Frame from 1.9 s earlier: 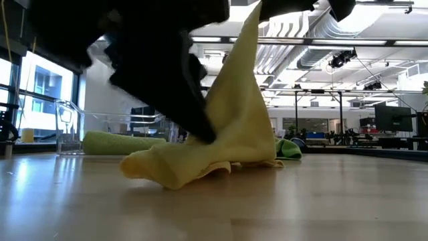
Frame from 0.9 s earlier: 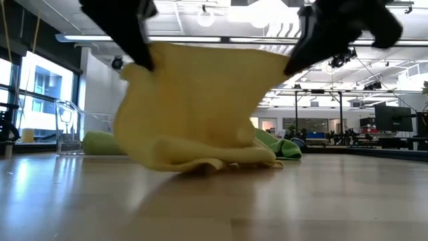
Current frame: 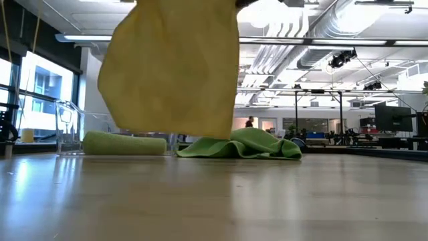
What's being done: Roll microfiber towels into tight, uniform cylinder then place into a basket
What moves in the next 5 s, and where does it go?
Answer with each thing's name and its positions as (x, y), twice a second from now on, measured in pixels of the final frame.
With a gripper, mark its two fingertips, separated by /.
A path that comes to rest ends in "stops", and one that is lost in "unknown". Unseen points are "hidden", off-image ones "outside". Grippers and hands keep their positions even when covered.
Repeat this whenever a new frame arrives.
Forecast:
yellow microfiber towel: (173, 60) (167, 84) (169, 115) (172, 145) (176, 154) (179, 156) (178, 158) (177, 159) (174, 161) (172, 163) (177, 165)
robot's left gripper: outside (90, 22)/(90, 22) (23, 52)/(23, 52) (66, 115)/(66, 115) (110, 117)/(110, 117) (119, 135)/(119, 135) (125, 140)/(124, 141) (122, 131)/(120, 135) (113, 118)/(107, 124) (100, 154)/(92, 162) (117, 139)/(105, 142)
robot's right gripper: (237, 6)/(237, 6) (267, 34)/(267, 34) (317, 57)/(317, 57) (285, 120)/(285, 120) (279, 145)/(279, 145) (272, 148)/(272, 148) (274, 141)/(269, 137) (267, 165)/(262, 161) (266, 167)/(262, 162) (264, 166)/(260, 161) (239, 125)/(238, 121)

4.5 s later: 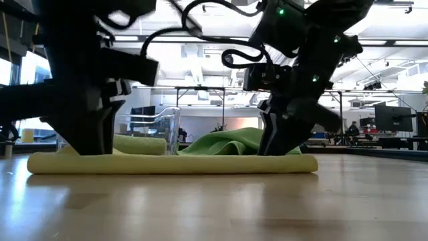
yellow microfiber towel: (172, 163) (177, 165) (181, 168) (186, 170) (198, 169) (209, 168) (214, 168) (214, 169) (212, 170) (205, 169) (193, 162)
robot's left gripper: (100, 154)/(92, 162) (117, 139)/(105, 142) (105, 142)/(89, 145) (123, 136)/(109, 135) (146, 123)/(134, 127) (143, 152)/(134, 152) (146, 112)/(125, 110) (149, 139)/(120, 141) (137, 160)/(104, 162) (143, 95)/(106, 84) (131, 79)/(98, 74)
robot's right gripper: (264, 166)/(260, 161) (239, 125)/(238, 121) (274, 161)/(274, 157) (253, 152)/(251, 145) (237, 121)/(239, 121) (241, 164)/(242, 158) (278, 132)/(267, 127) (316, 170)/(281, 156) (308, 192)/(281, 179) (288, 183)/(287, 183) (253, 151)/(253, 151)

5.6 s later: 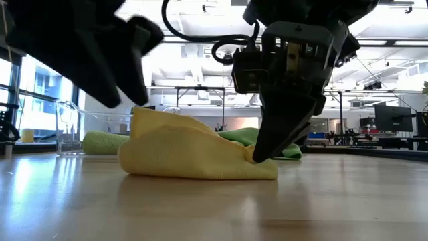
yellow microfiber towel: (191, 151) (195, 151) (195, 151) (201, 160) (204, 161) (204, 161) (206, 161) (208, 161) (212, 162) stops
robot's left gripper: (145, 89)/(120, 88) (173, 73)/(144, 68) (189, 93)/(161, 84) (180, 138)/(166, 138) (171, 149)/(159, 148) (177, 145)/(166, 143) (176, 144)/(165, 142) (170, 120)/(153, 118) (167, 152)/(158, 156) (163, 164)/(163, 164) (158, 160)/(158, 159)
robot's right gripper: (257, 160)/(257, 160) (259, 166)/(259, 166) (259, 166)/(259, 166) (259, 165)/(259, 165) (263, 123)/(262, 131) (247, 125)/(240, 122) (270, 178)/(257, 171) (269, 179)/(260, 173) (269, 179)/(260, 174) (272, 166)/(261, 160) (273, 179)/(272, 178)

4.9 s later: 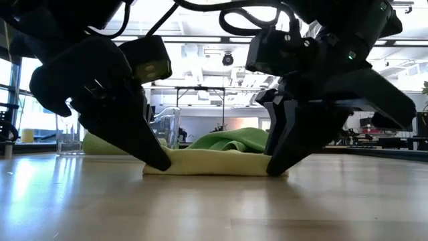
yellow microfiber towel: (214, 163) (213, 161) (210, 159) (209, 157) (210, 157) (212, 155) (213, 153) (208, 158) (207, 149) (208, 154) (210, 160)
robot's left gripper: (160, 164)/(159, 164) (158, 115)/(154, 109) (165, 119)/(155, 119) (179, 133)/(171, 135) (179, 159)/(178, 159) (177, 159)/(177, 159) (178, 159)/(179, 159) (178, 155)/(178, 155) (166, 119)/(161, 109) (186, 92)/(178, 88) (194, 151)/(193, 157)
robot's right gripper: (272, 180)/(268, 177) (276, 172)/(276, 172) (259, 166)/(259, 166) (257, 165)/(257, 165) (267, 158)/(266, 162) (278, 129)/(267, 125) (260, 146)/(248, 135) (258, 174)/(248, 161) (270, 188)/(262, 179) stops

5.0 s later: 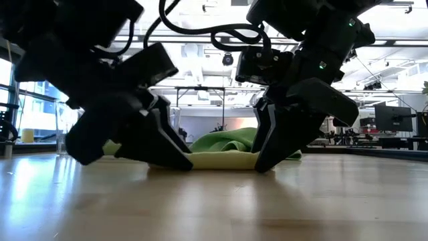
yellow microfiber towel: (210, 160) (210, 159) (210, 158) (210, 157) (208, 157) (205, 157) (203, 153) (201, 154) (200, 156) (197, 154) (201, 154)
robot's left gripper: (194, 151)/(193, 157) (182, 167)/(183, 167) (187, 170)/(187, 169) (190, 166)/(190, 166) (191, 163)/(192, 162) (192, 162)/(193, 162) (179, 112)/(180, 102) (196, 90)/(196, 80) (183, 140)/(182, 144) (167, 156)/(170, 158) (168, 165)/(169, 164)
robot's right gripper: (268, 188)/(260, 179) (262, 172)/(256, 166) (277, 136)/(270, 133) (265, 163)/(256, 155) (259, 160)/(249, 148) (245, 172)/(237, 162) (249, 179)/(242, 173) (241, 176)/(238, 173) (239, 174)/(237, 173) (245, 155)/(240, 154) (246, 141)/(236, 129)

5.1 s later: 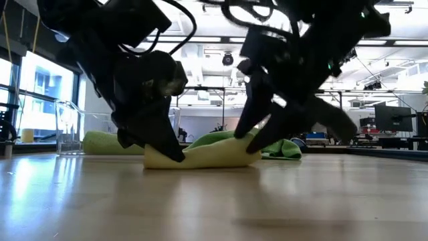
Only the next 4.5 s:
robot's left gripper: (170, 165)/(171, 163) (176, 153)/(178, 150) (186, 87)/(180, 75) (183, 123)/(180, 131) (176, 161)/(177, 163) (183, 164)/(184, 161) (186, 162)/(188, 159) (192, 159)/(194, 152) (188, 114)/(186, 105) (185, 130)/(183, 131)
robot's right gripper: (246, 149)/(236, 136) (247, 172)/(238, 161) (244, 176)/(243, 176) (243, 171)/(243, 171) (243, 165)/(241, 168) (263, 122)/(253, 119) (260, 151)/(251, 142) (255, 169)/(246, 161) (256, 174)/(252, 173) (253, 170)/(251, 173)

